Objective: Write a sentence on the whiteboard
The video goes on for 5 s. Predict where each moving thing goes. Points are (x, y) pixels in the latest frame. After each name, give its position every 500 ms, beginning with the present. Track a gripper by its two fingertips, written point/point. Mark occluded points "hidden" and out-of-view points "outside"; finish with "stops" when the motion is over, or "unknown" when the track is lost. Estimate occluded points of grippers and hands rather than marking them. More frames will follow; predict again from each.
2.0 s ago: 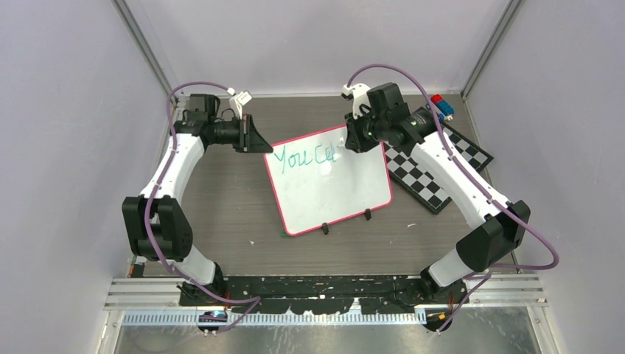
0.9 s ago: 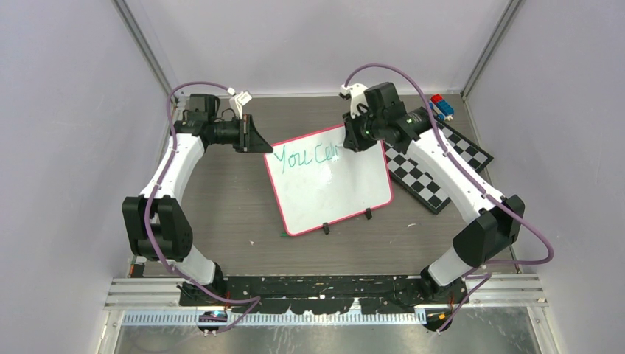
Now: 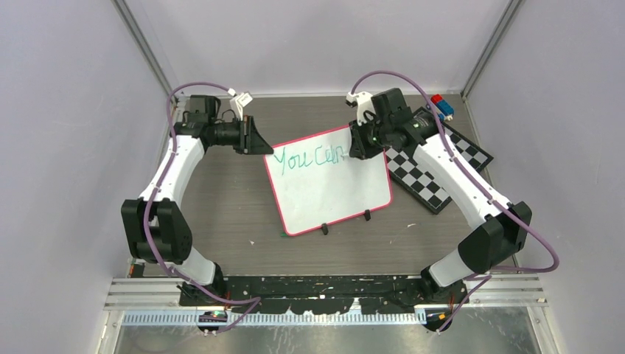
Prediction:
marker pen: (353, 155) (347, 168) (338, 189) (317, 197) (309, 193) (305, 192) (304, 194) (304, 195) (306, 193) stops
robot's left gripper: (272, 150)/(274, 150) (268, 158)/(277, 161) (274, 171)/(281, 173) (275, 173)/(279, 174) (279, 177)/(281, 177) stops
robot's right gripper: (352, 154)/(354, 153) (346, 167)/(348, 165) (339, 188)/(341, 187) (315, 195)/(317, 192) (307, 191)/(309, 188) (303, 193)/(305, 191) (305, 191)/(307, 189) (304, 193)/(306, 191) (309, 193)/(311, 191) (310, 187)/(312, 185) (306, 187)/(308, 184)

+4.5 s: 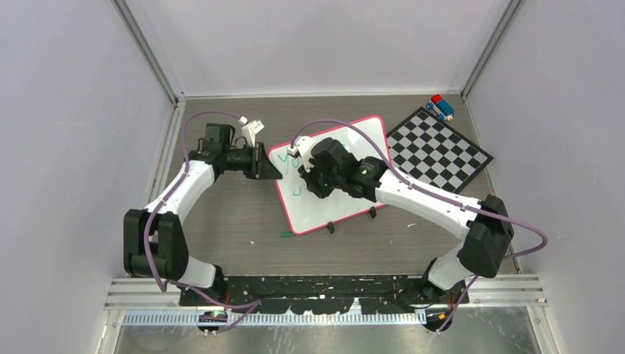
marker pen: (309, 189) (306, 189) (308, 191) (312, 192) (316, 194) (319, 188) (321, 188) (321, 188) (322, 183) (323, 184) (324, 190)
robot's right gripper: (310, 187)/(312, 184) (306, 187)/(308, 184) (307, 188)/(309, 186) (311, 185)/(313, 183) (317, 193)/(319, 190) (320, 185)/(322, 183) (321, 187)/(323, 184) (322, 187)/(325, 185) (324, 179)/(326, 177) (322, 183)/(324, 181) (325, 189)/(327, 186)

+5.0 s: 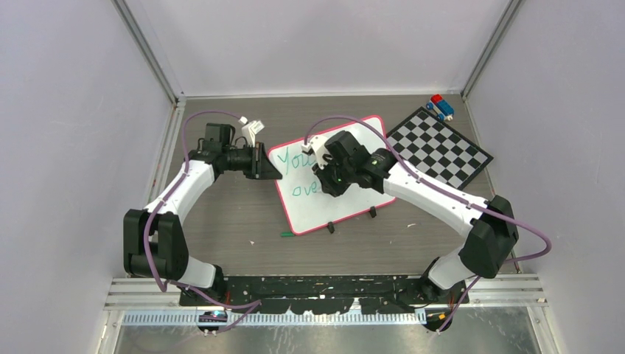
marker pen: (324, 190) (327, 183) (327, 184) (331, 190) (332, 184) (333, 183) (334, 179) (338, 179) (339, 178) (338, 179) (335, 183)
robot's right gripper: (325, 189)/(327, 186) (327, 181)/(329, 178) (329, 182)/(331, 180) (331, 189)/(333, 187) (333, 183)/(335, 180) stops

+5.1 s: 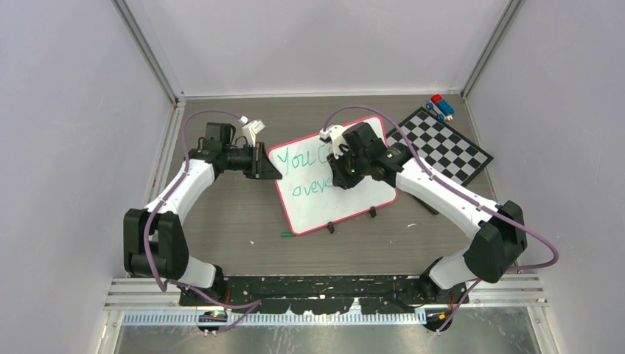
marker pen: (335, 184) (342, 182) (343, 178) (343, 182) (346, 179) (344, 178) (350, 175) (349, 175) (348, 177) (348, 176) (351, 172)
robot's right gripper: (336, 182)/(338, 180) (342, 181)/(344, 179) (343, 176)/(345, 175) (343, 181)/(345, 179) (348, 178)/(350, 177) (343, 177)/(345, 175) (349, 175)/(352, 173) (350, 174)/(353, 172) (348, 175)/(350, 174) (349, 180)/(351, 179) (351, 170)/(353, 168)

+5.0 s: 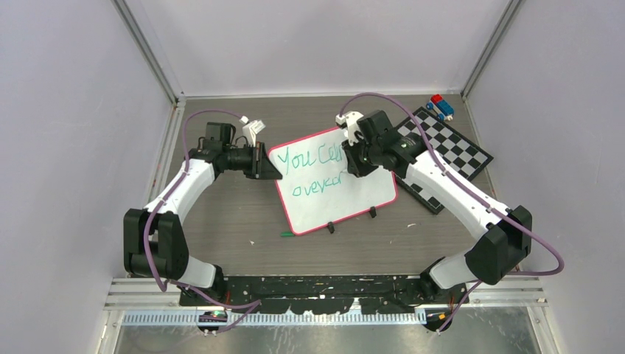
marker pen: (351, 171) (353, 181) (353, 173) (355, 177) (356, 178) (359, 172) (360, 170) (359, 175) (363, 178) (356, 182) (335, 196)
robot's right gripper: (351, 170)/(353, 168) (353, 180)/(355, 178) (351, 168)/(354, 166) (356, 178)/(359, 176) (357, 178)/(360, 176) (360, 173)/(362, 172) (359, 166)/(361, 165) (358, 179)/(361, 177) (364, 179)/(367, 177) (360, 176)/(362, 174) (331, 203)/(333, 201)

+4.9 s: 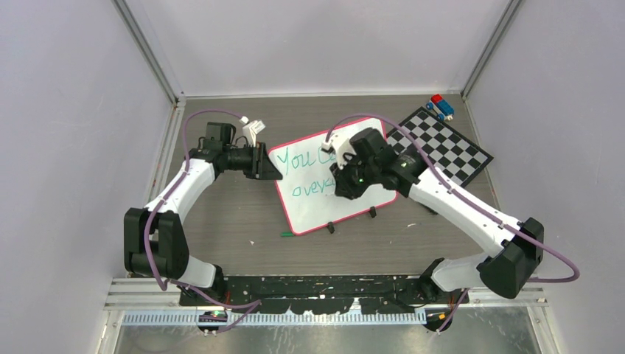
marker pen: (338, 193) (327, 203) (322, 209) (325, 207) (325, 204) (322, 203) (326, 210) (329, 204) (331, 202) (333, 208) (336, 202)
robot's right gripper: (338, 192)/(340, 190) (324, 210)/(325, 208) (320, 209)/(321, 206) (328, 205)/(330, 202) (325, 203)/(327, 200) (323, 202)/(324, 199) (328, 214)/(330, 212) (330, 199)/(332, 196) (332, 203)/(334, 201) (337, 212)/(339, 210) (336, 199)/(338, 197)

